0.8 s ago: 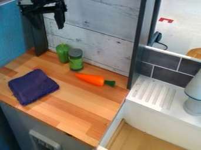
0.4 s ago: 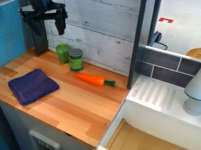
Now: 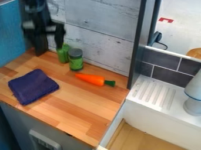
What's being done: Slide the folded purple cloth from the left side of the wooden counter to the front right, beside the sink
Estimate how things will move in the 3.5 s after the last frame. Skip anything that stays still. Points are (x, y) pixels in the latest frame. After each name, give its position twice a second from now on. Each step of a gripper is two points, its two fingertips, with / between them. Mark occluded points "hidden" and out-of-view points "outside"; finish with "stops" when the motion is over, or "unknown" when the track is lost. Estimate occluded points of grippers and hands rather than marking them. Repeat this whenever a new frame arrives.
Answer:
folded purple cloth: (33, 87) (33, 87) (33, 87) (34, 88) (40, 94) (60, 104) (80, 111) (88, 114)
black robot gripper: (38, 50)/(59, 49) (30, 62)/(51, 62) (23, 74)/(43, 75) (21, 85)/(41, 85) (28, 92)/(48, 93) (47, 101)/(68, 103) (69, 105)/(90, 108) (80, 102)/(101, 105)

